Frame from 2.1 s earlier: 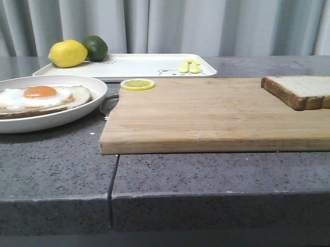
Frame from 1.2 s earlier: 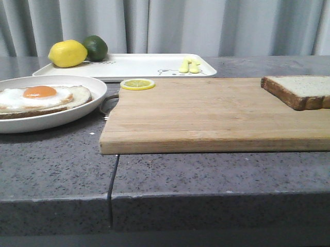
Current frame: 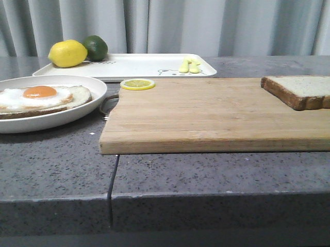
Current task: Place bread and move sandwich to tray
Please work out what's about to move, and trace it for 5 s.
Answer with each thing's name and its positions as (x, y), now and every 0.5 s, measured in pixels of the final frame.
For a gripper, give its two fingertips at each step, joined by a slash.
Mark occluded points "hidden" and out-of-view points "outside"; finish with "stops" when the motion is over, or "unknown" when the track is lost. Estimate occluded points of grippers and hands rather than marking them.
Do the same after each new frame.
white bread slice: (302, 93) (302, 93) (296, 44) (202, 0) (131, 3) (74, 39) (38, 68) (38, 81) (39, 84) stops
robot's right gripper: outside outside outside outside outside (115, 12)/(121, 20) (71, 42)/(78, 49) (71, 65)/(78, 71) (63, 57)/(87, 79) outside/(123, 8) outside

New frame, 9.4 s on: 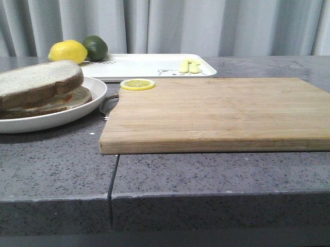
white bread slice: (39, 84) (39, 84) (39, 84) (39, 84) (37, 85) (33, 85) (44, 64) (59, 37) (80, 19) (115, 34) (123, 46)
round white plate: (44, 104) (44, 104) (44, 104) (44, 104) (42, 106) (39, 108) (48, 85) (61, 56) (79, 36) (114, 48) (123, 58)
bread slice with fried egg: (42, 102) (42, 102) (42, 102) (42, 102) (40, 104) (37, 106) (48, 83) (62, 54) (81, 33) (117, 46) (124, 57)
robot's left gripper: outside outside outside outside outside outside outside outside (27, 33)/(28, 33) (80, 47)/(80, 47) (89, 61)/(89, 61)

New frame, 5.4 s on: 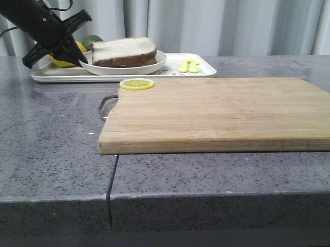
robot's left gripper: (89, 66)/(90, 65) (89, 66)/(90, 66) (87, 69)/(95, 62) (84, 74)/(94, 66) (67, 46)/(78, 37) outside outside outside outside outside outside

